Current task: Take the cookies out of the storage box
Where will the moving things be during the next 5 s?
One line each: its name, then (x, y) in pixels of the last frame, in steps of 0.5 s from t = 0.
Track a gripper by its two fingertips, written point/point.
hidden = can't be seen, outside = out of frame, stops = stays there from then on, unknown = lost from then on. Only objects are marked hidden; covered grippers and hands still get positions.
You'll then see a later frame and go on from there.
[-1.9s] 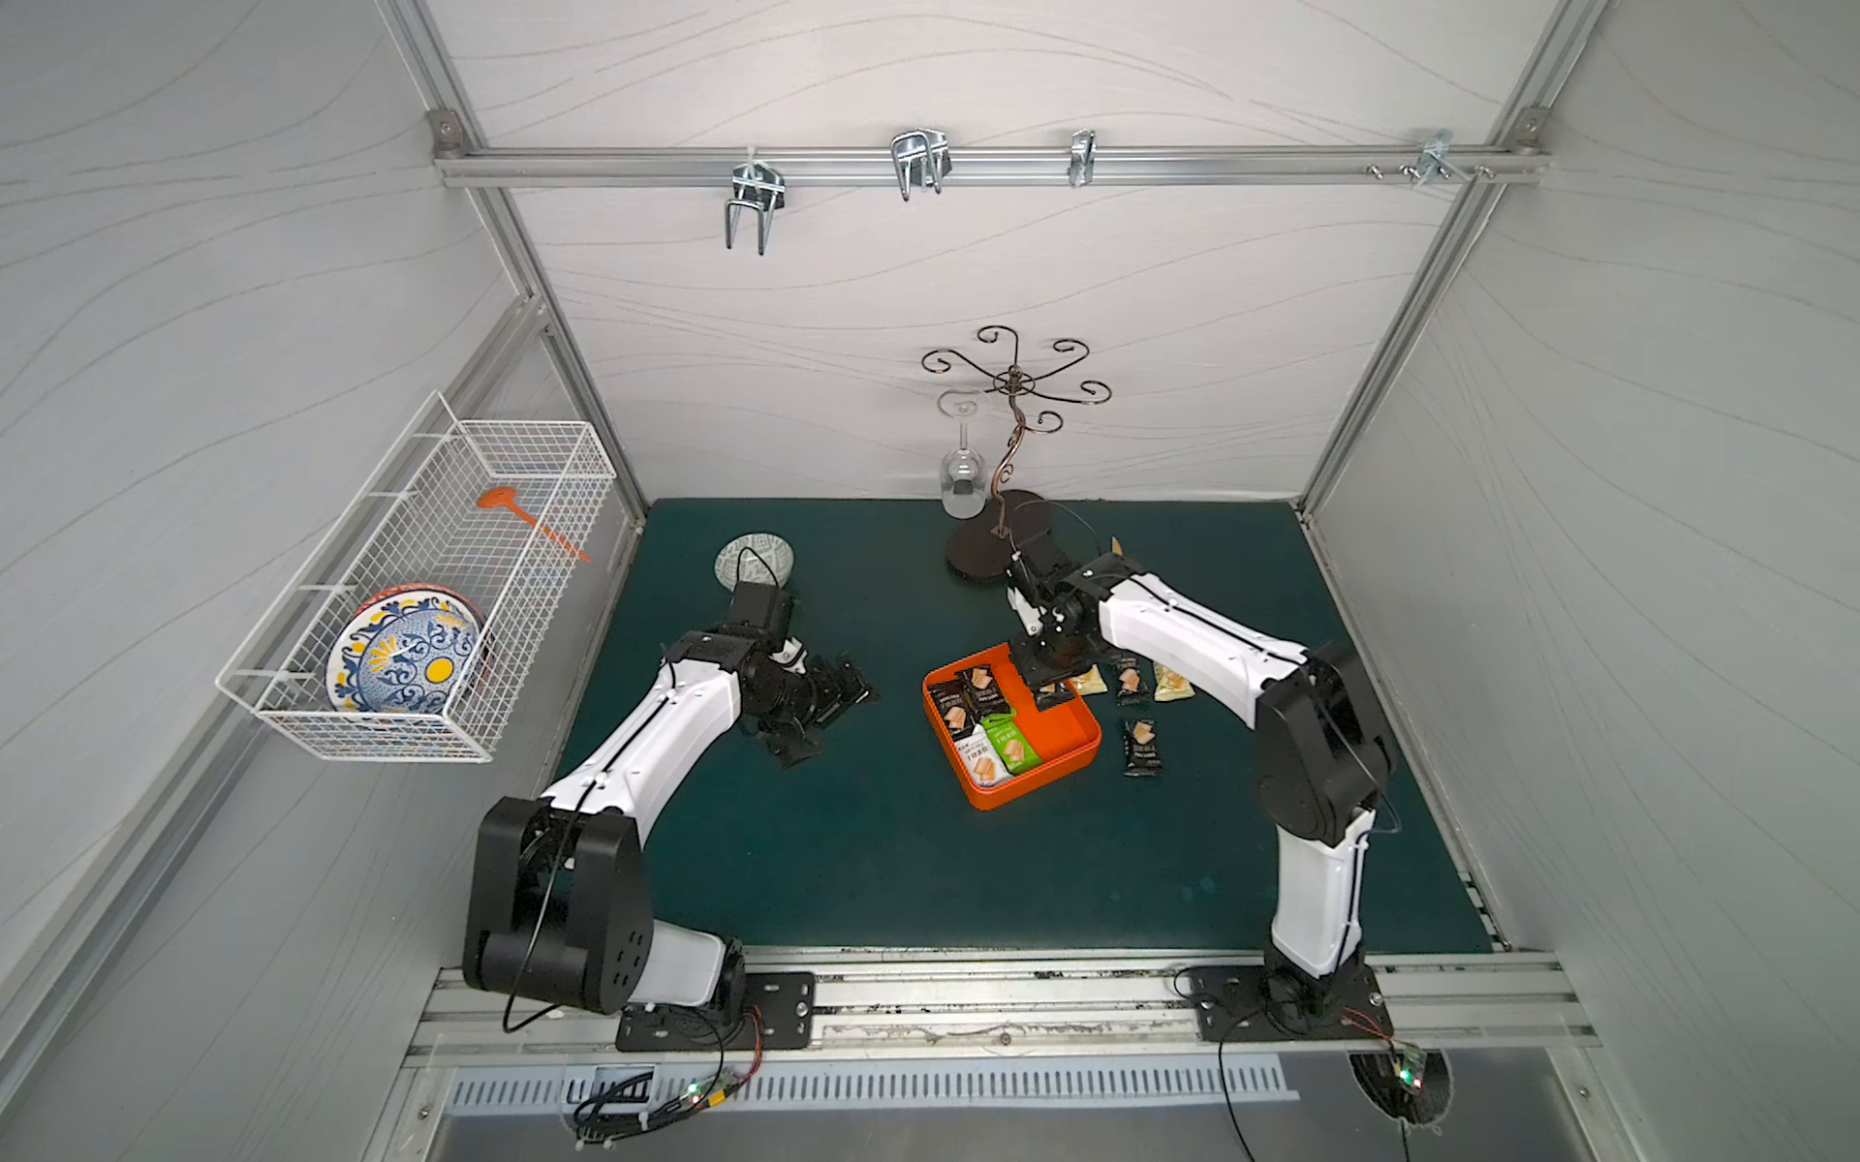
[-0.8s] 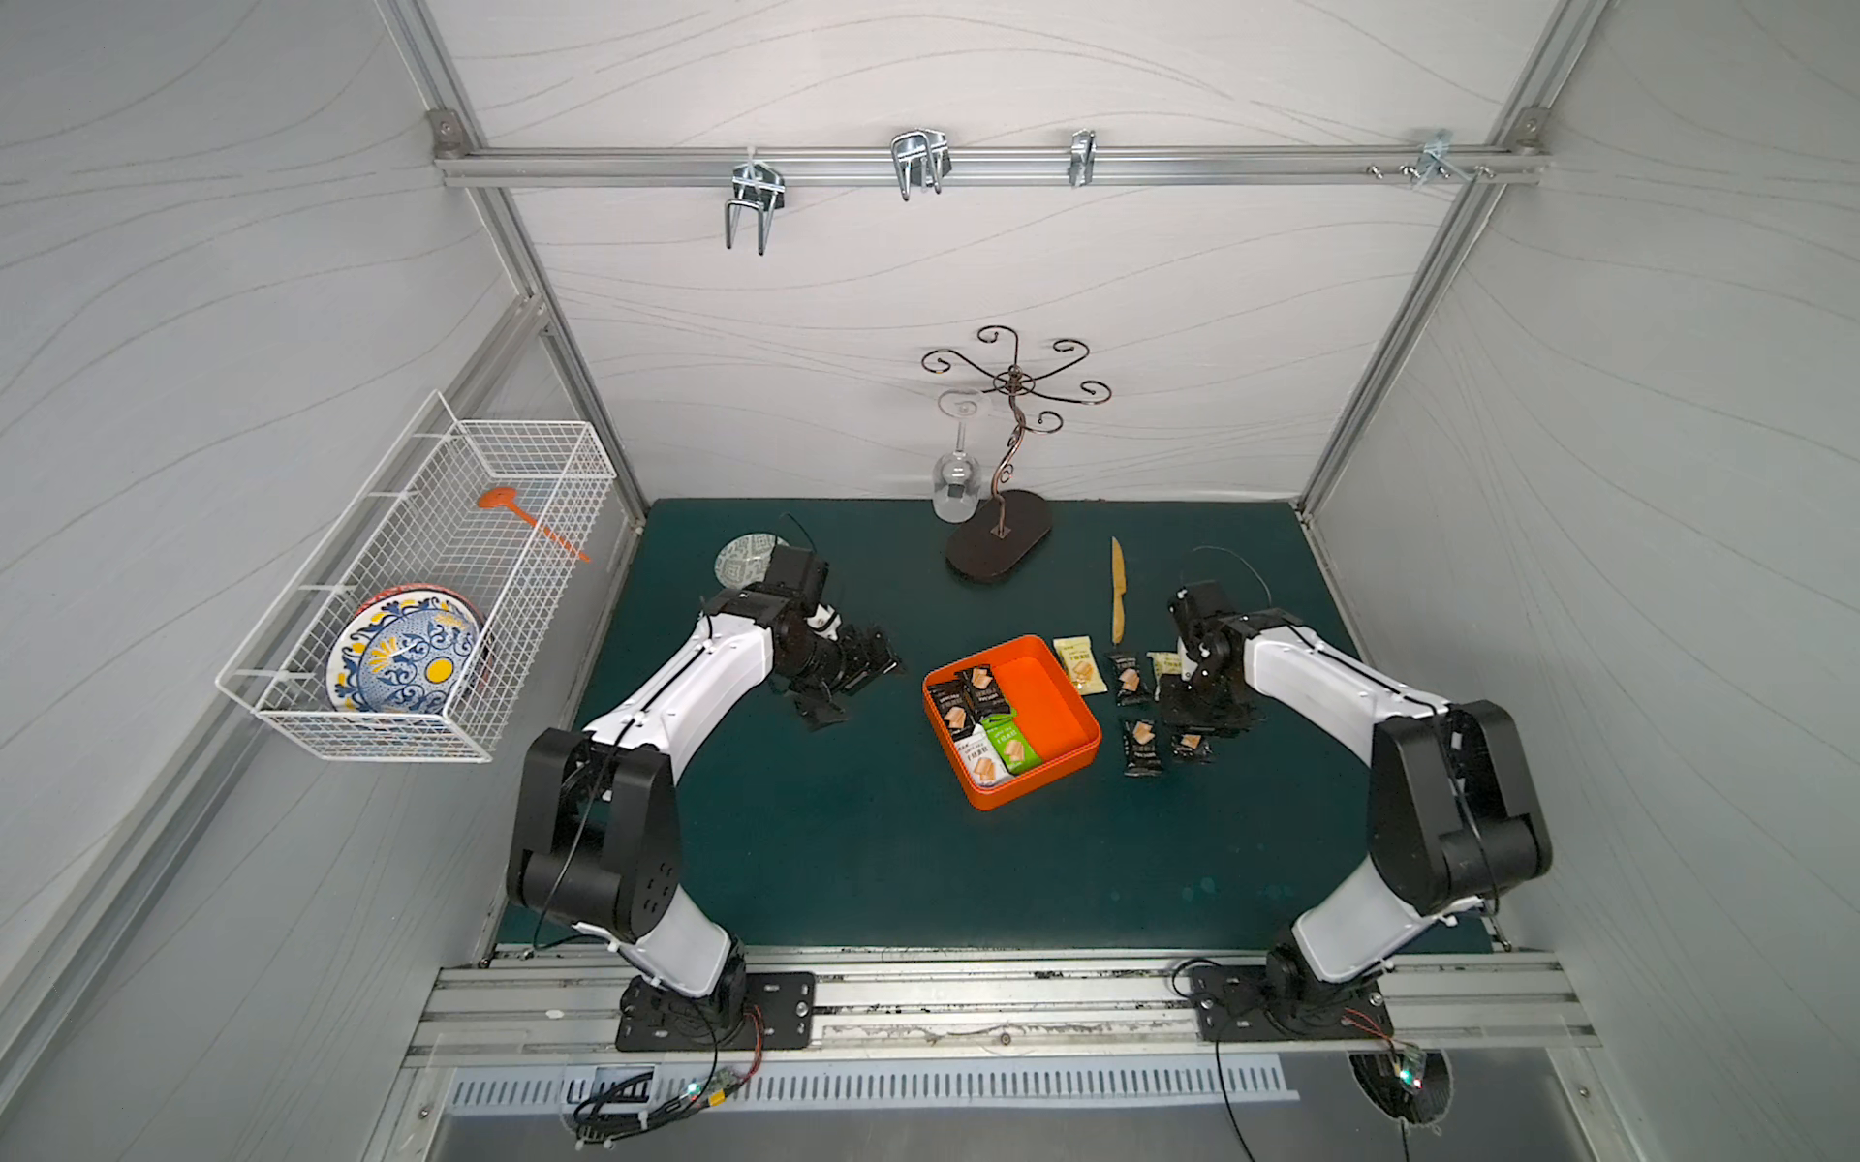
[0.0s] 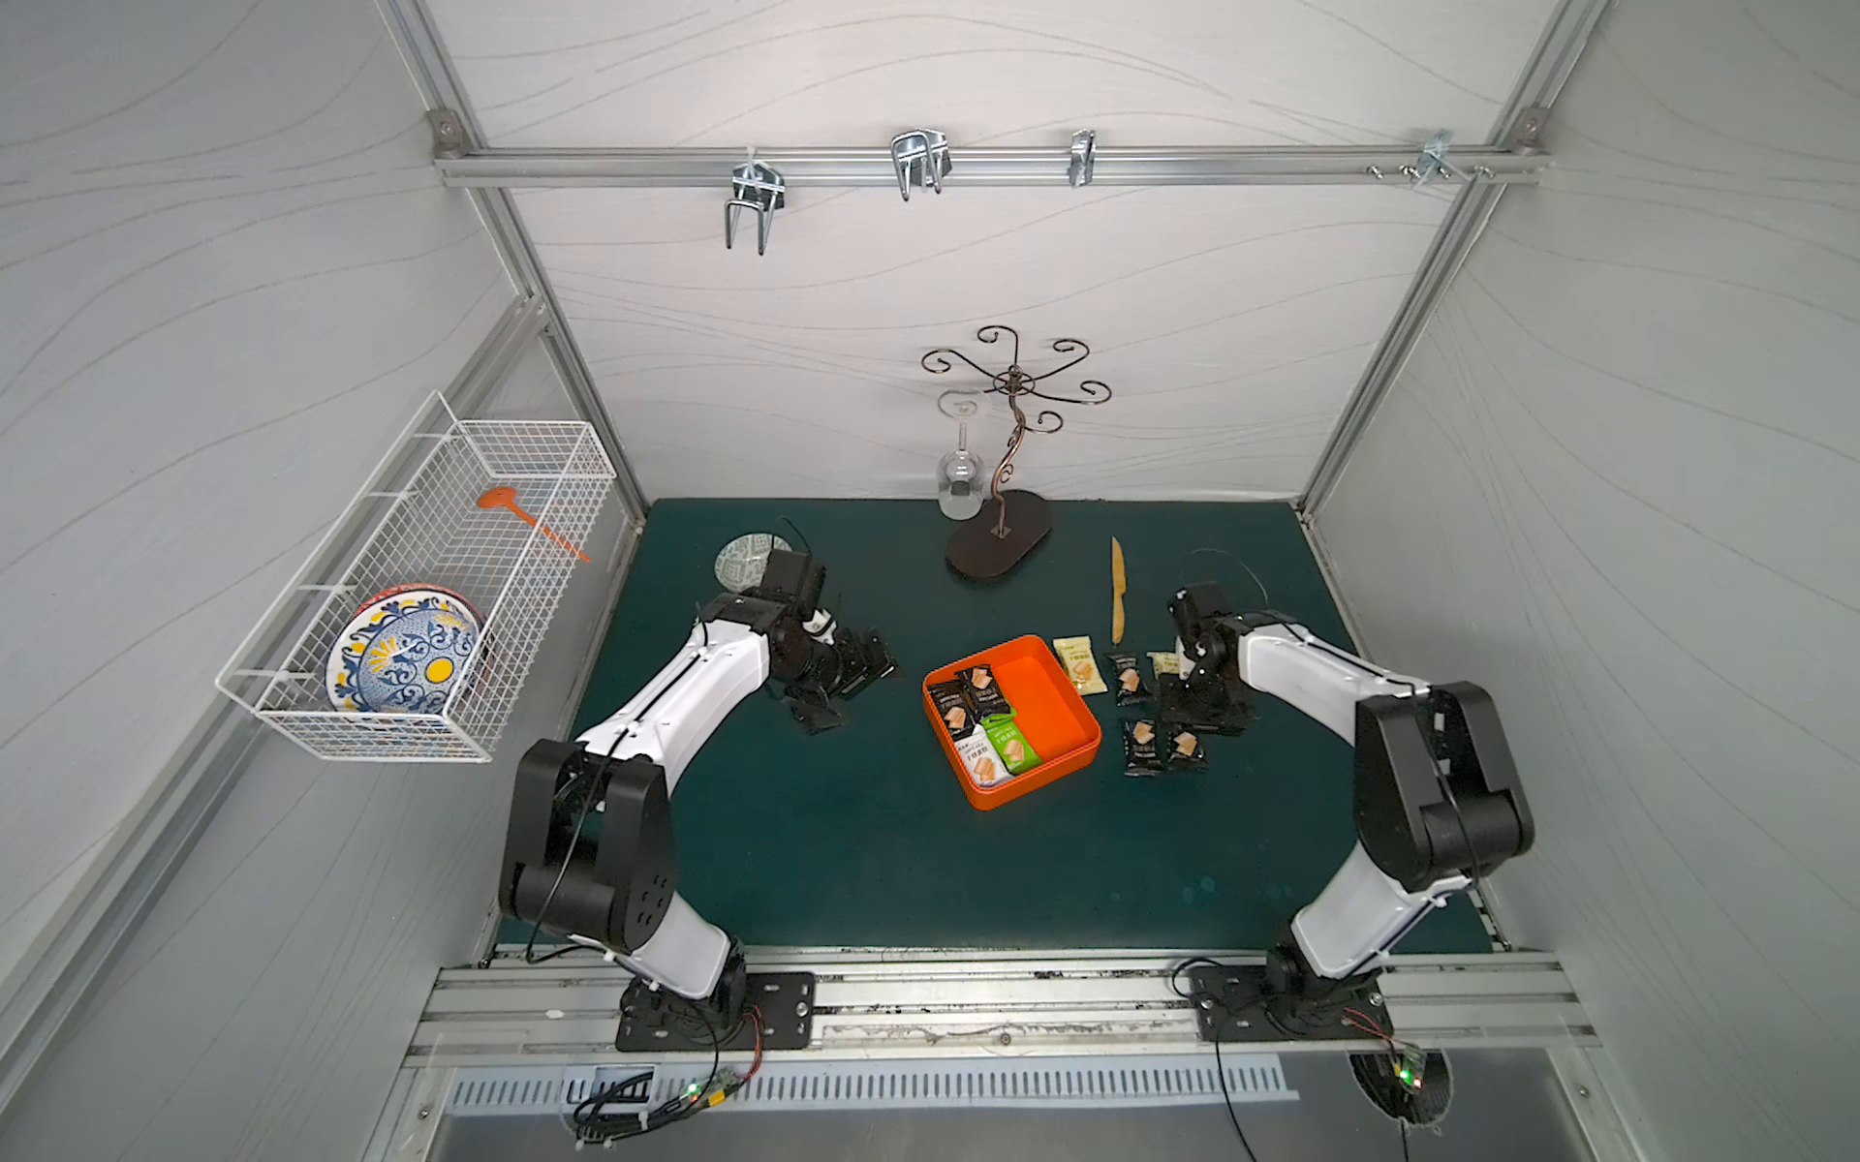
orange storage box: (1011, 720) (1011, 720) (1006, 723) (978, 733) (961, 735) stops
black cookie packet: (982, 688) (982, 688) (980, 691) (962, 699) (946, 705) (945, 706) (945, 706) (945, 706) (945, 705) (945, 701) (945, 674)
black cookie packet: (953, 706) (953, 706) (948, 708) (925, 709) (909, 711) stops
white cookie packet: (979, 758) (979, 758) (972, 761) (933, 764) (912, 764) stops
left gripper: (892, 665)/(834, 720) (892, 668)/(831, 723) (887, 673)/(824, 728) (886, 682)/(822, 719) (929, 690)/(870, 705) (968, 694)/(915, 697) (972, 701)/(920, 704) (968, 712)/(929, 715) (956, 713)/(939, 713) (956, 708)/(939, 708) (955, 678)/(937, 678)
right gripper: (1171, 729)/(1209, 729) (1125, 703)/(1168, 706) (1089, 716)/(1122, 724) (1054, 733)/(1081, 744) (1047, 735)/(1078, 744) (1096, 703)/(1133, 712) stops

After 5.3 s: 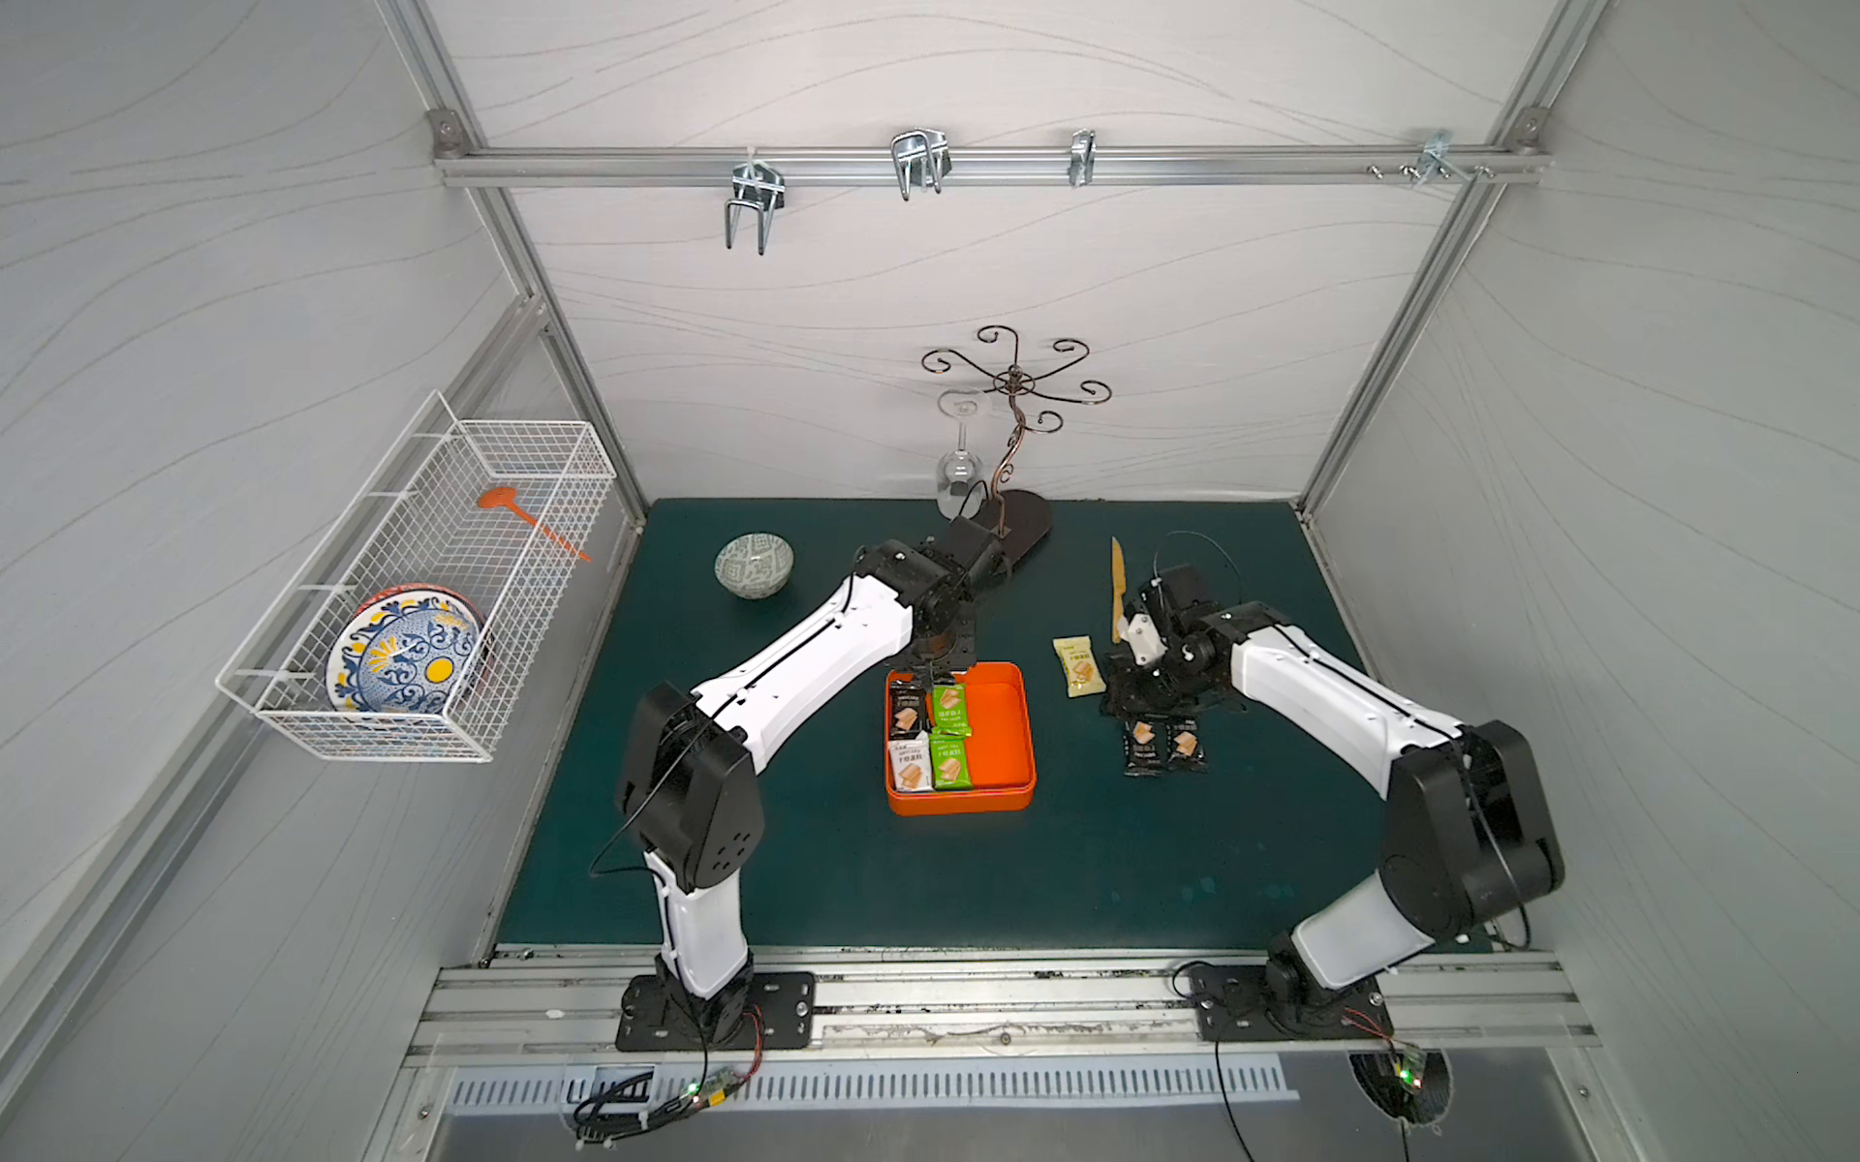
black cookie packet: (945, 654) (843, 688) (828, 720) (828, 720) (828, 720) (828, 720) (828, 720) hidden hidden hidden hidden
left gripper: (953, 657)/(936, 657) (852, 691)/(834, 691) (849, 703)/(817, 703) (865, 679)/(811, 684) (900, 656)/(845, 660) (965, 685)/(912, 687) (983, 703)/(934, 703) (981, 711)/(938, 711) (971, 715)/(944, 715) stops

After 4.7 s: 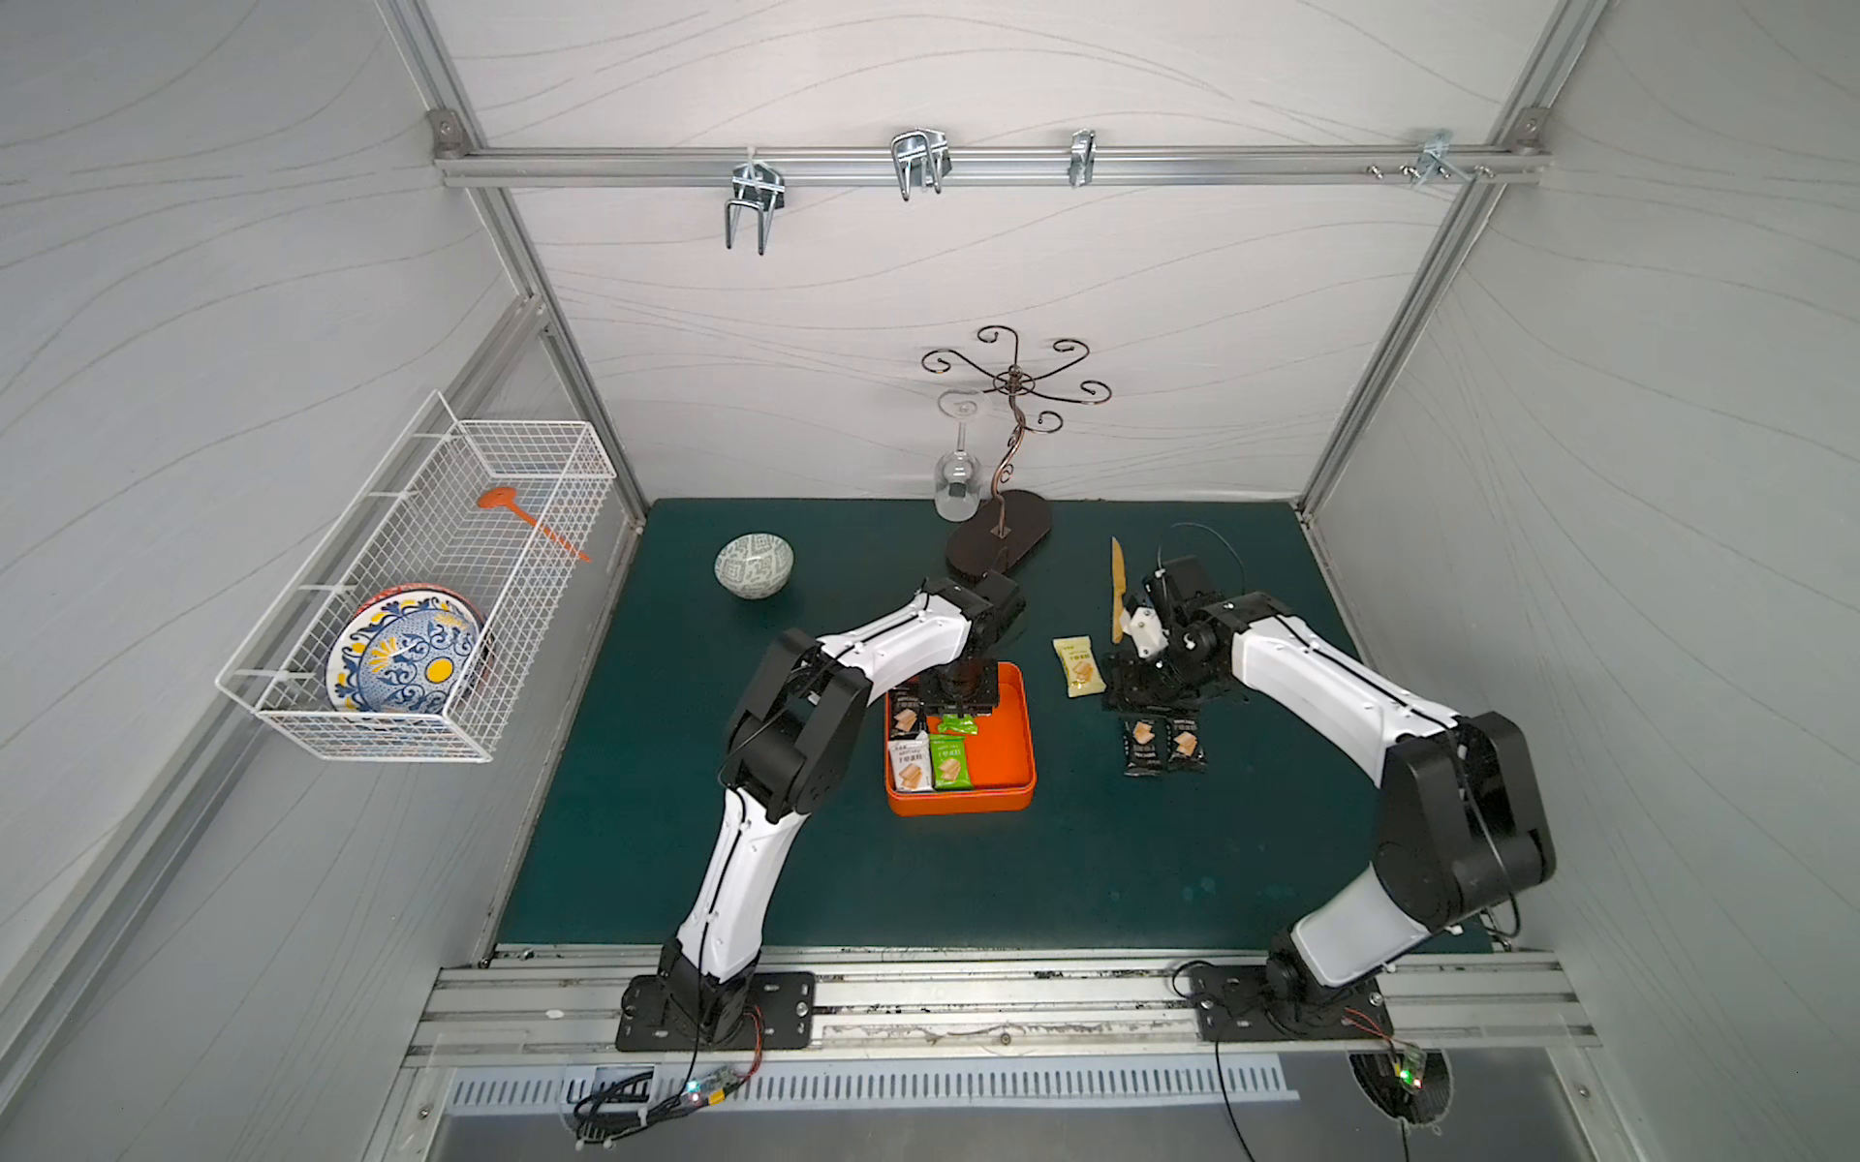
green cookie packet: (953, 712) (953, 712) (955, 689) (907, 662) (852, 659) (839, 660) (840, 657) (840, 657) hidden (840, 657) hidden
left gripper: (965, 715)/(947, 715) (965, 715)/(947, 715) (967, 692)/(949, 692) (919, 664)/(902, 664) (864, 659)/(845, 659) (857, 657)/(825, 658) (866, 630)/(817, 633) (917, 669)/(870, 672) (953, 715)/(907, 712) (948, 727)/(902, 721) (940, 727)/(903, 721)

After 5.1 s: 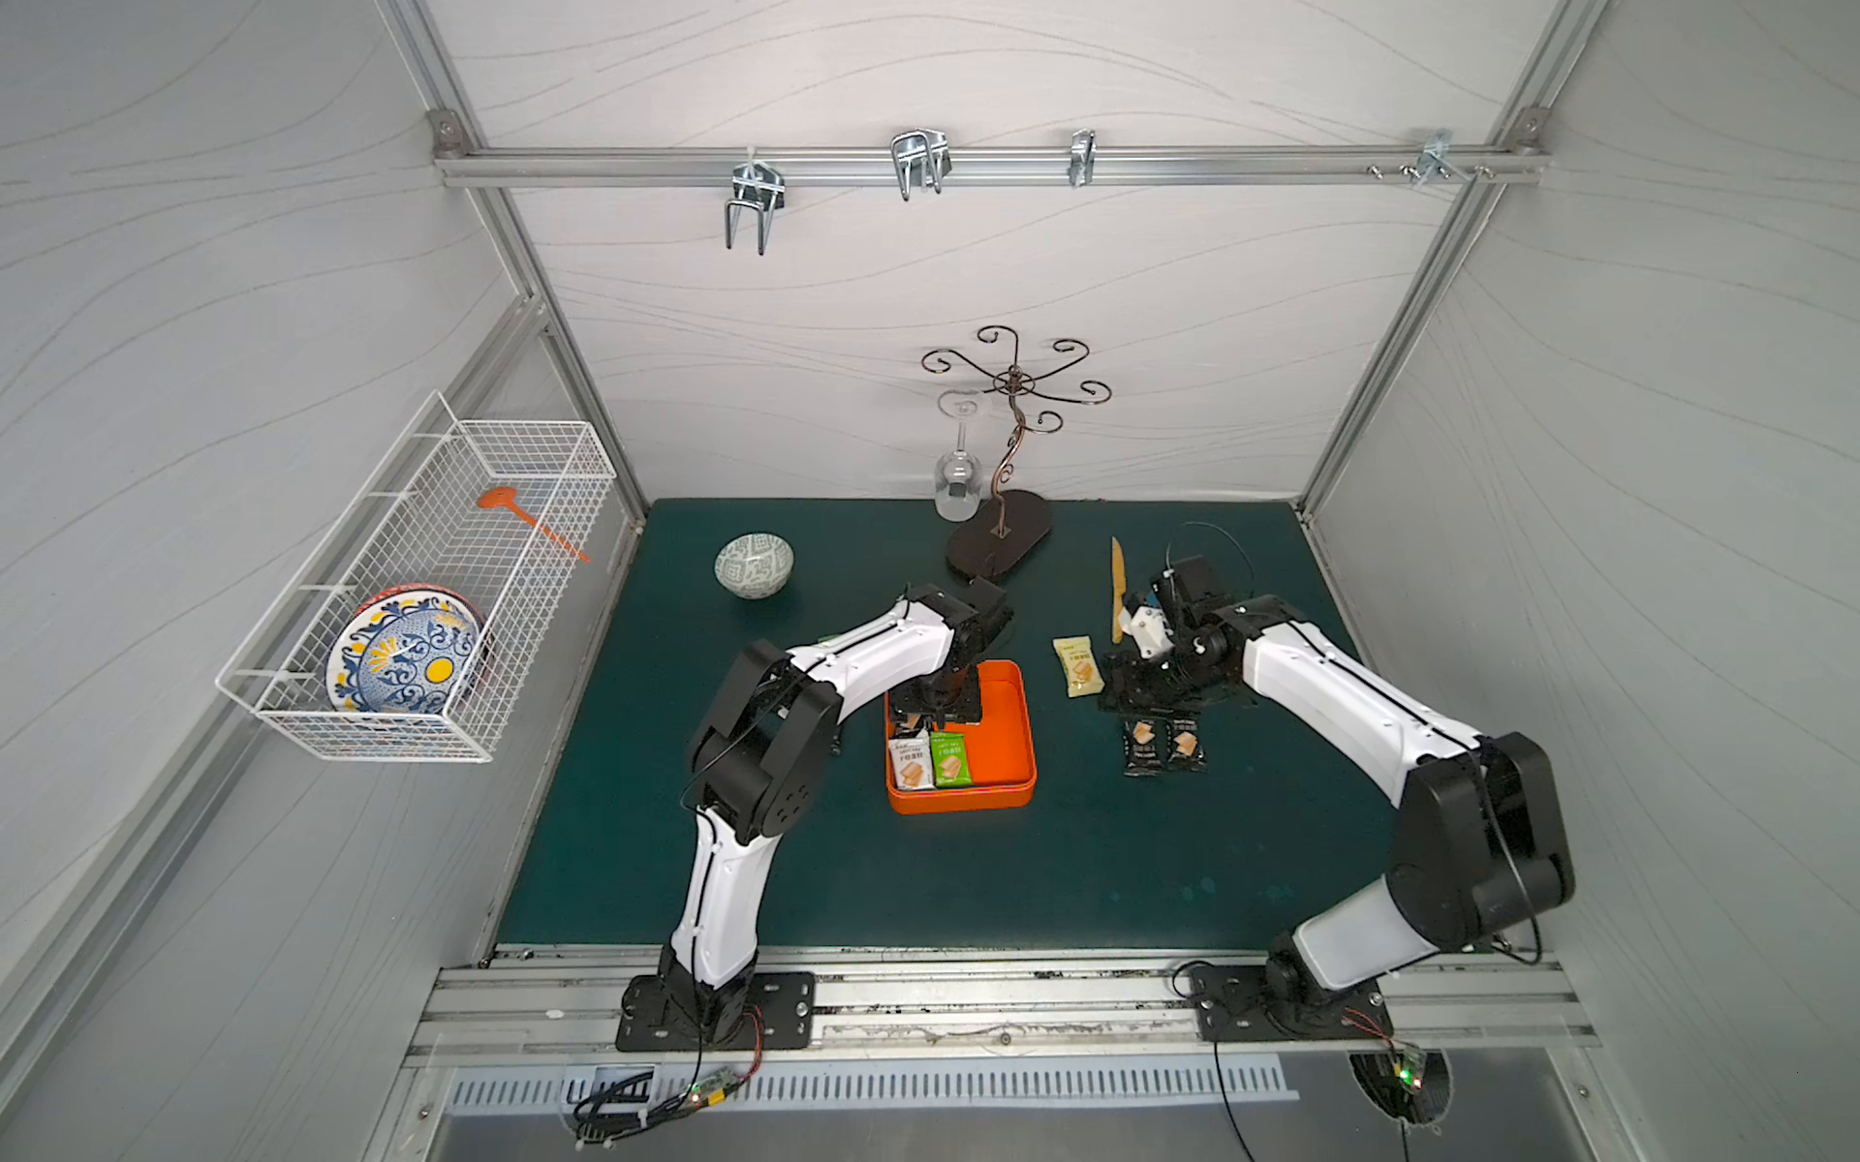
black cookie packet: (907, 712) (921, 706) (924, 706) (924, 706) (924, 706) (924, 705) (925, 702) (927, 698) (927, 689) (914, 671) (847, 670)
left gripper: (939, 726)/(904, 720) (956, 709)/(913, 703) (950, 701)/(904, 701) (948, 717)/(906, 715) (935, 720)/(915, 720) (933, 719)/(915, 719) (933, 713)/(916, 713) (935, 707)/(918, 707) (938, 697)/(921, 697) (925, 676)/(908, 676) (856, 673)/(839, 673)

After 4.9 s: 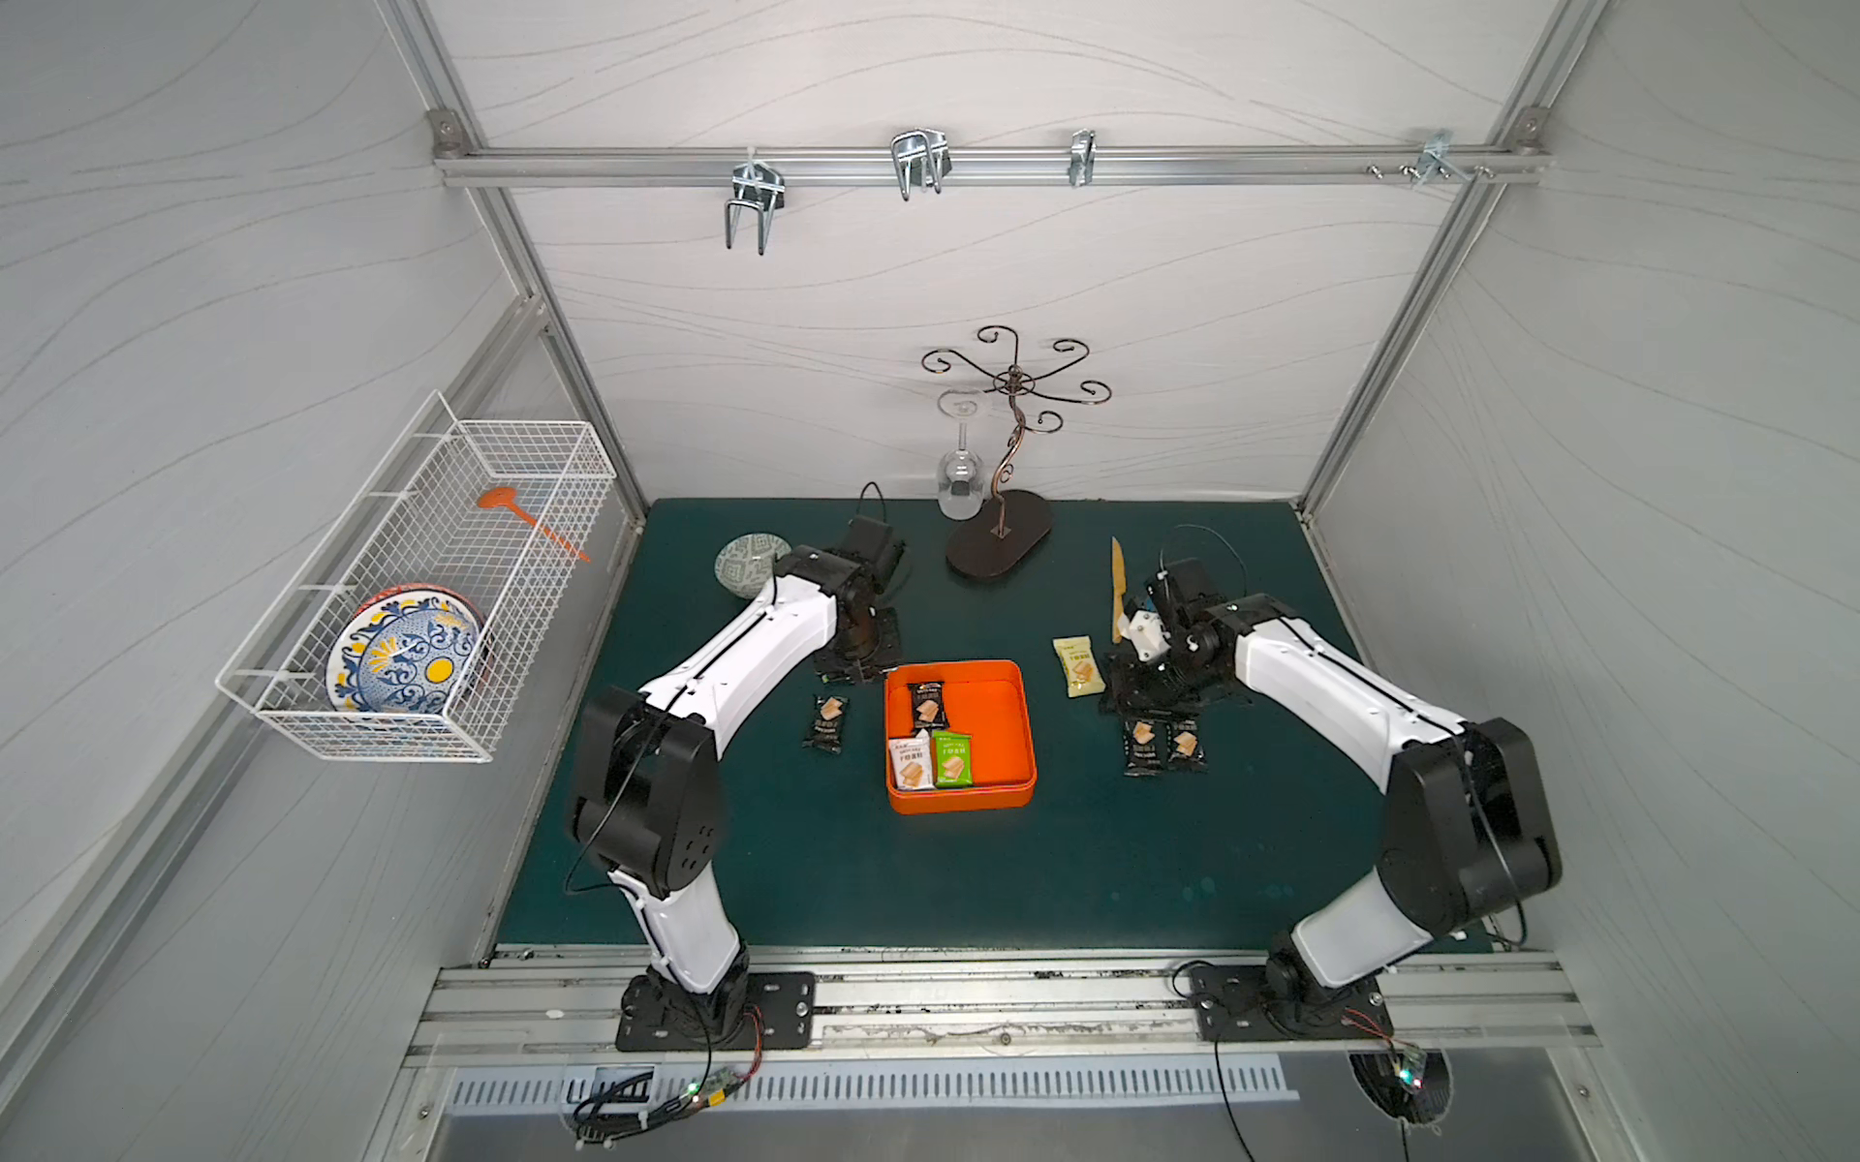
black cookie packet: (857, 668) (787, 680) (785, 686) (786, 687) (787, 688) (788, 688) hidden hidden hidden hidden hidden
left gripper: (866, 671)/(849, 671) (796, 686)/(778, 686) (795, 691)/(771, 691) (823, 680)/(788, 683) (852, 670)/(805, 675) (913, 688)/(861, 696) (949, 699)/(899, 702) (951, 713)/(904, 713) (948, 717)/(906, 717) stops

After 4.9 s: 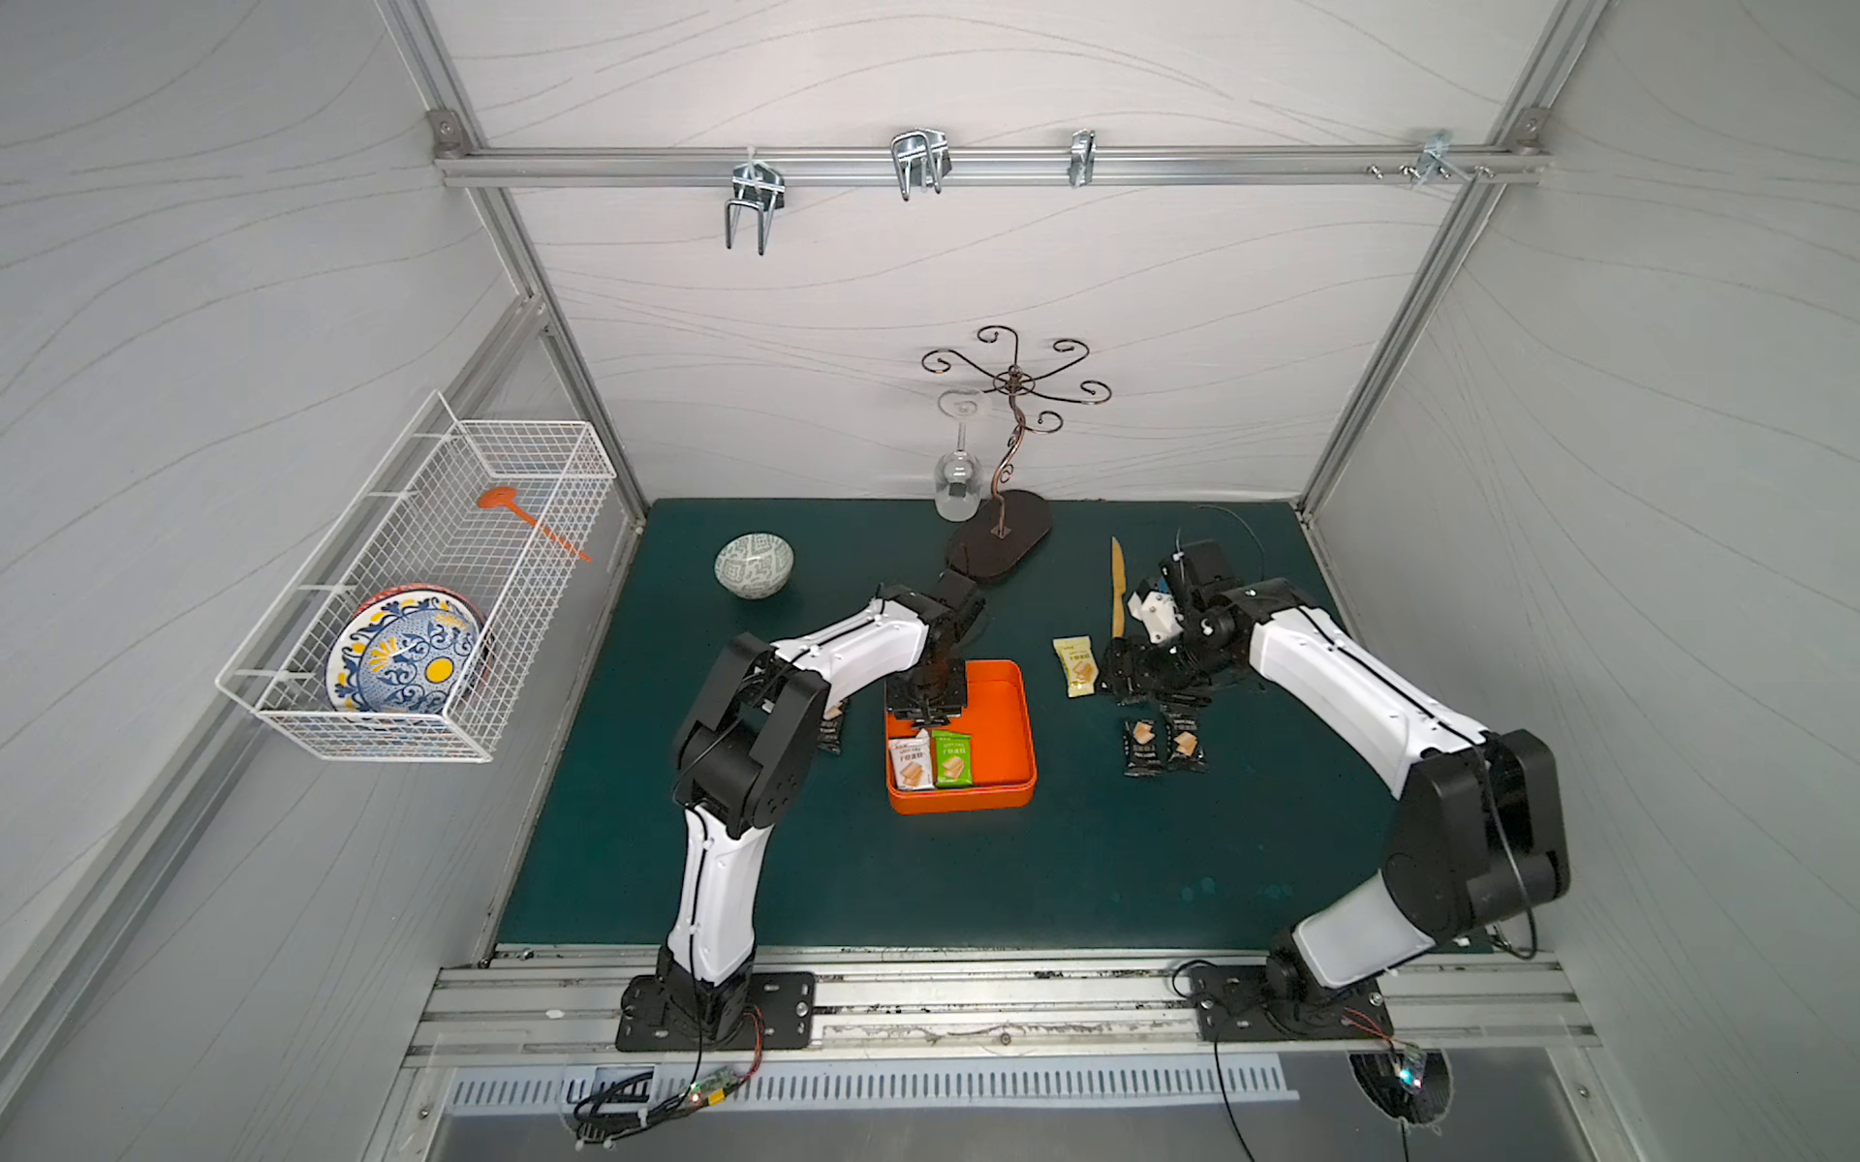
black cookie packet: (927, 703) (923, 688) (915, 656) (883, 636) (873, 637) (875, 639) (875, 639) hidden (875, 639) stops
left gripper: (936, 715)/(918, 715) (931, 699)/(914, 699) (924, 663)/(907, 663) (892, 642)/(875, 642) (885, 635)/(856, 637) (897, 635)/(854, 639) (924, 676)/(874, 684) (950, 744)/(901, 753) (946, 768)/(902, 772) (929, 768)/(900, 770) (930, 762)/(911, 765)

